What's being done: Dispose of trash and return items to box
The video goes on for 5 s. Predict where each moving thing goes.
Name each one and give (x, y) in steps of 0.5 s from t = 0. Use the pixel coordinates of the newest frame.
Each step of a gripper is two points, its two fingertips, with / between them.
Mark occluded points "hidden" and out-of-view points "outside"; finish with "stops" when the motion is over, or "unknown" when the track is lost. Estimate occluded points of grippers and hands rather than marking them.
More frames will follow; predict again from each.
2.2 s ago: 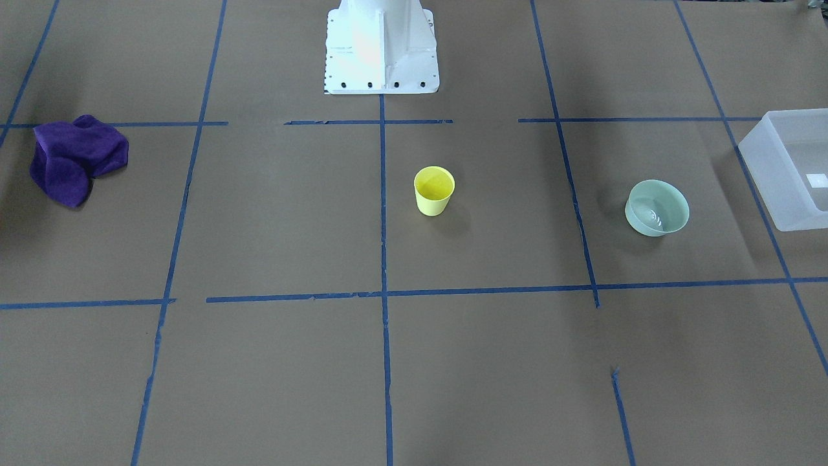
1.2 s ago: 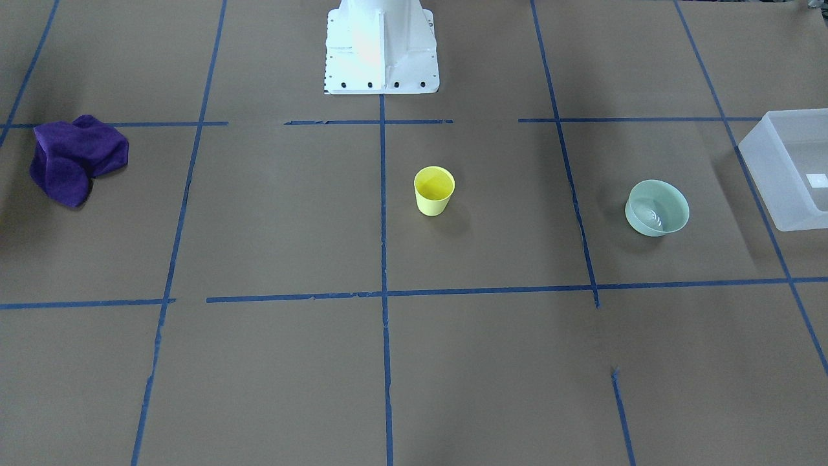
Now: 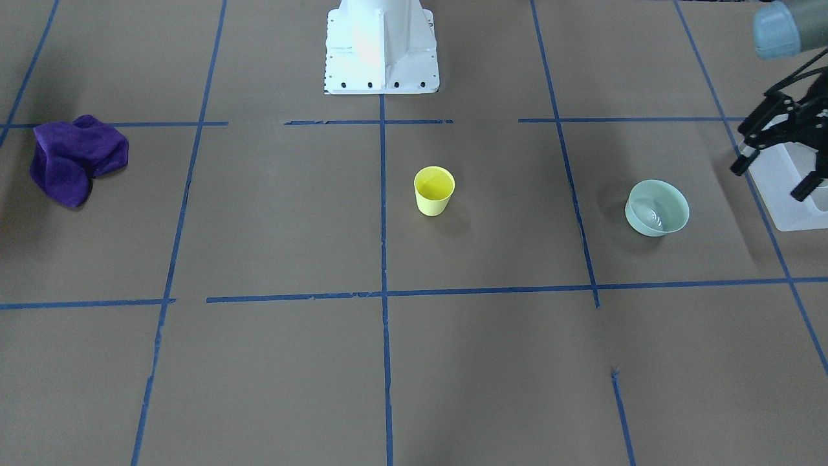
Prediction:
robot's left gripper: (794, 199)/(738, 176) (632, 185)/(586, 167) (525, 171)/(484, 171) (481, 179)/(455, 184) (468, 172)/(446, 177) (459, 171)/(448, 173) (458, 171)/(448, 173) (462, 173)/(450, 176) (471, 180)/(456, 183) (464, 186)/(447, 188) (457, 187)/(442, 190)

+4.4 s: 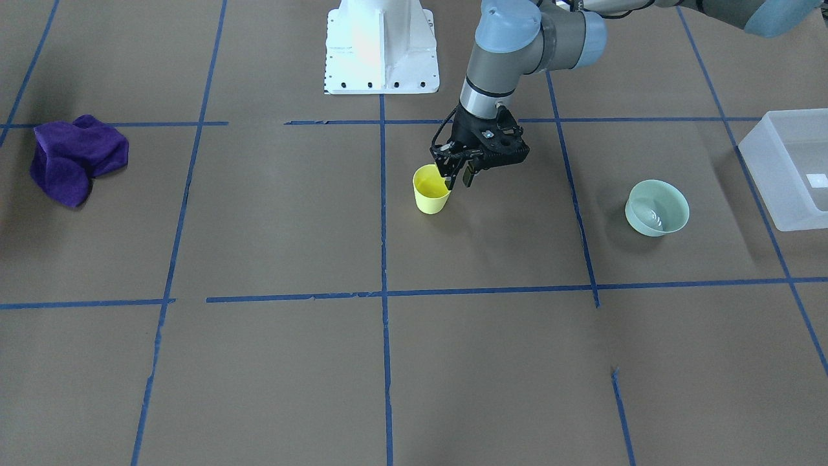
yellow cup: (431, 189) (436, 187) (440, 185) (476, 183) (598, 181) (721, 179) (817, 173) (826, 156) (818, 150) (811, 144) (809, 145)
robot's left gripper: (466, 185)/(449, 188) (459, 188)/(443, 190) (450, 185)/(446, 186) (485, 178)/(484, 178) (629, 180)/(628, 180) (818, 182)/(816, 182) outside outside outside outside outside/(818, 138)
robot's right gripper: outside outside outside outside outside (30, 180)/outside (45, 186)/outside stops

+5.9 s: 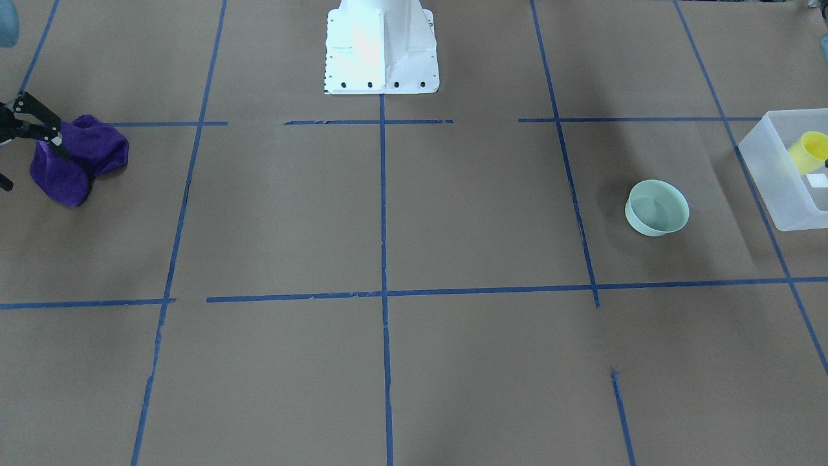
robot's left gripper: outside/(827, 167) outside outside outside outside outside outside outside/(809, 176) (783, 199)/(729, 186) (726, 203)/(689, 199) (713, 208)/(685, 206)
robot's right gripper: (69, 162)/(16, 190) (61, 140)/(12, 158) (68, 146)/(29, 163) (72, 150)/(60, 156) (24, 152)/(22, 153) outside outside outside outside outside outside

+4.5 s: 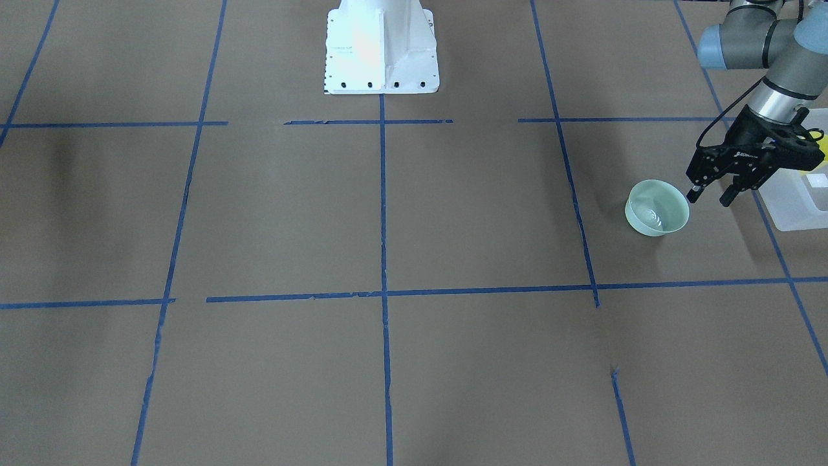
pale green bowl: (657, 208) (657, 208) (656, 207) (672, 201) (741, 189) hidden hidden hidden hidden hidden hidden
robot's left gripper: (725, 204)/(689, 199) (712, 209)/(685, 207) (691, 210)/(676, 209) (675, 204)/(674, 204) (740, 196)/(739, 196) outside outside outside outside outside outside

